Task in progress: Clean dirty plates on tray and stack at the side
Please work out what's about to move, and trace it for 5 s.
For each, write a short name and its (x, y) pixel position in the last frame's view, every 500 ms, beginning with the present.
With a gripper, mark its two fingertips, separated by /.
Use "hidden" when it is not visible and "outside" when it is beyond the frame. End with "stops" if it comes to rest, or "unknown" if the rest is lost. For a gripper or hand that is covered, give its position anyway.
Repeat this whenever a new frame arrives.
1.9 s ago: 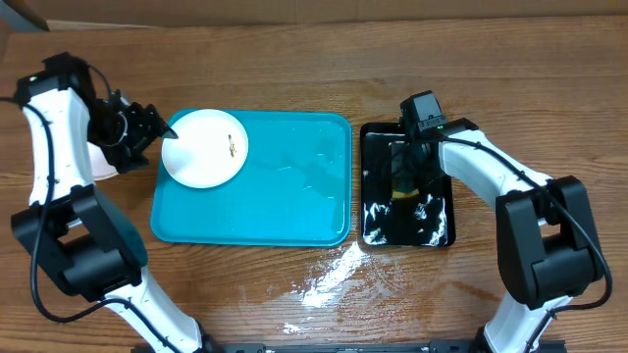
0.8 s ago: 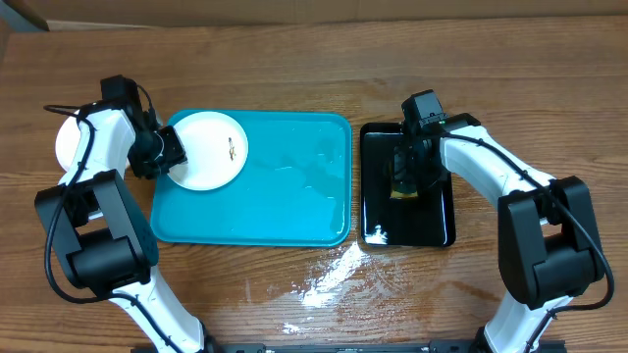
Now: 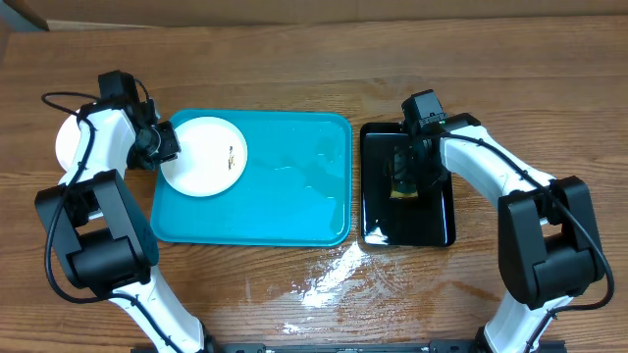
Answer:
white plate: (204, 156) (204, 156) (204, 156) (204, 156) (204, 156) (208, 156) (223, 154) (247, 151) (259, 149) stops
robot's left gripper: (164, 159)/(174, 155) (162, 162)/(172, 159) (171, 153)/(179, 151) (149, 148)/(161, 145) (159, 157)/(169, 154) (162, 158)/(172, 156) (186, 162)/(191, 161) (216, 167)/(236, 163) (219, 167)/(242, 163) (216, 167)/(243, 162) (213, 164)/(232, 159)
robot's right gripper: (397, 176)/(417, 176) (396, 176)/(417, 176) (396, 175)/(417, 176) (396, 175)/(417, 175) (396, 174)/(416, 174) (396, 174)/(416, 174) (396, 174)/(416, 175) (403, 181)/(413, 181) (391, 165)/(417, 165) (392, 163)/(422, 163) (403, 175)/(415, 175)

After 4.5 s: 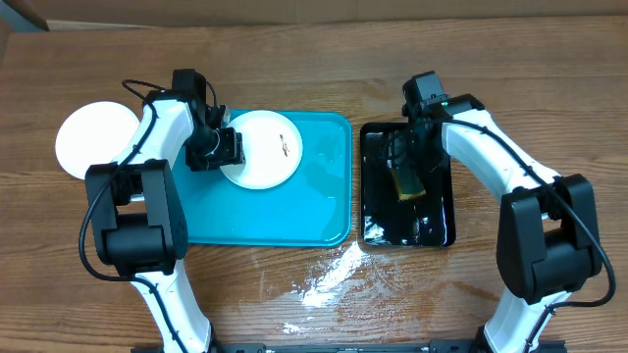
white plate: (259, 149) (259, 149) (262, 151) (264, 151) (271, 153) (271, 154) (271, 155) (279, 158) (293, 163) stops
yellow and green sponge: (407, 179) (411, 182) (420, 179) (410, 176) (398, 163) (400, 173) (404, 172) (376, 171) (327, 174) (319, 163) (313, 161)
robot's left gripper: (216, 167)/(242, 162) (214, 164)/(231, 159) (224, 161)/(224, 161) (220, 155)/(221, 155) (228, 157)/(228, 157) (228, 159)/(228, 159) (228, 159)/(228, 159) (228, 160)/(228, 160) (253, 165)/(253, 165) (248, 172)/(258, 171) (252, 172)/(252, 172)
robot's right gripper: (392, 163)/(422, 163) (408, 176)/(412, 176) (420, 174)/(421, 174) (409, 176)/(410, 176) (394, 160)/(395, 160) (397, 169)/(397, 170) (401, 166)/(401, 166) (399, 154)/(399, 154) (328, 170)/(329, 170) (320, 147)/(320, 147) (315, 156)/(319, 155)

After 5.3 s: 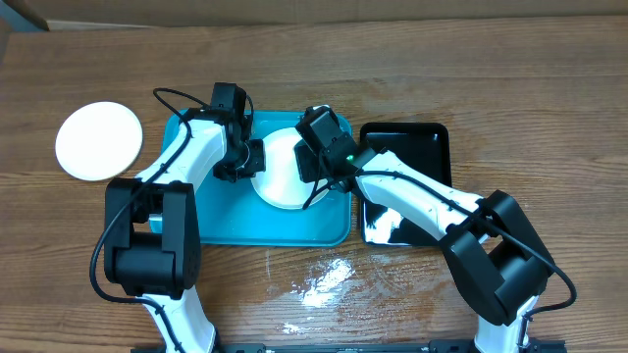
white plate: (291, 168) (291, 168) (291, 168) (291, 169) (293, 170) (293, 169) (293, 169) (295, 169) (295, 169) (295, 168) (280, 155)
yellow and green sponge: (310, 163) (307, 161) (299, 151) (299, 152) (306, 158) (308, 160) (309, 163) (336, 137) (419, 152) (427, 170) (419, 177)
robot's left gripper: (252, 172)/(252, 172) (252, 172)/(252, 172) (252, 172)/(252, 172) (252, 172)/(252, 172) (253, 172)/(253, 172) (253, 171)/(253, 171) (253, 171)/(253, 171) (253, 171)/(253, 171) (253, 171)/(253, 171) (252, 171)/(252, 171) (234, 149)/(234, 149)
robot's right gripper: (302, 159)/(325, 154) (303, 167)/(317, 162) (305, 144)/(306, 143) (308, 148)/(308, 147) (316, 163)/(316, 163) (309, 151)/(310, 151) (316, 172)/(316, 171) (324, 151)/(325, 150) (425, 158)/(426, 159) (430, 176)/(431, 176) (413, 186)/(414, 186)

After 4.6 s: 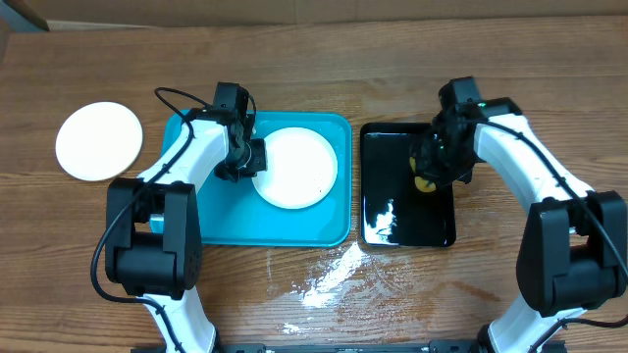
white plate: (294, 168) (276, 152) (295, 138) (341, 125) (381, 106) (400, 89) (404, 83) (407, 79) (359, 82) (212, 98) (98, 122)
yellow and green sponge: (424, 174) (418, 178) (415, 184) (417, 197) (420, 206) (418, 205) (414, 215) stops
robot's left gripper: (251, 171)/(251, 171) (229, 145)/(229, 145) (237, 124)/(238, 124) (301, 116)/(301, 116) (329, 96)/(329, 96) (370, 79)/(370, 80) (368, 73)/(368, 73) (366, 70)/(366, 70) (326, 80)/(326, 80) (152, 106)/(152, 106) (59, 169)/(59, 169)
robot's right gripper: (423, 178)/(424, 178) (412, 185)/(413, 185) (412, 183)/(413, 183) (419, 208)/(419, 208) (419, 216)/(420, 217) (411, 201)/(428, 209) (409, 200)/(430, 209) stops

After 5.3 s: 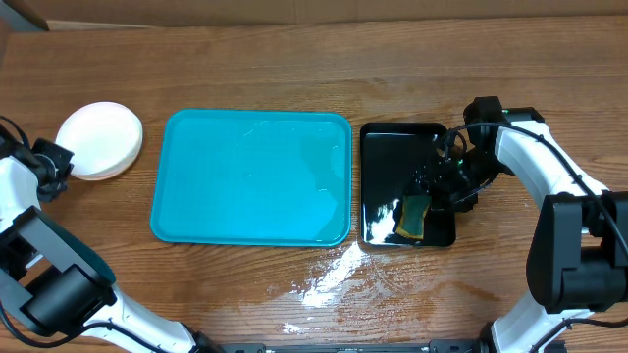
robot's left gripper: (65, 170)/(66, 166) (120, 135)/(132, 109) (247, 121)/(269, 105) (248, 122)/(272, 107) (248, 122)/(272, 107) (248, 122)/(272, 107) (248, 122)/(272, 107) (248, 122)/(272, 107) (248, 122)/(272, 107) (249, 123)/(273, 108) (186, 84)/(231, 76)
robot's right gripper: (406, 196)/(432, 207) (402, 191)/(435, 204) (400, 189)/(437, 204) (400, 189)/(437, 204) (410, 153)/(452, 147) (488, 175)/(556, 154) (470, 191)/(530, 177) (455, 201)/(507, 195) stops

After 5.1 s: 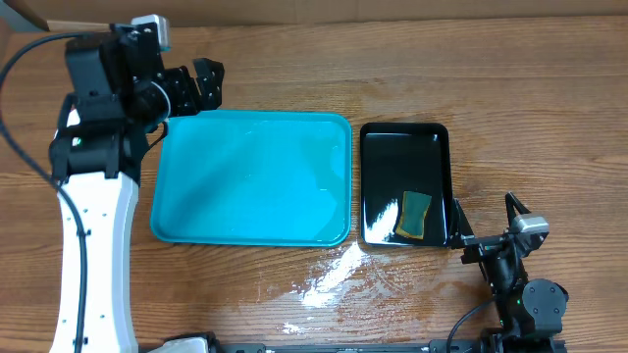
robot's left gripper: (170, 77)/(220, 70) (147, 83)/(204, 75) (122, 164)/(188, 157) (138, 182)/(197, 182) (132, 192)/(190, 193) (149, 197)/(198, 190) (163, 212)/(213, 204) stops

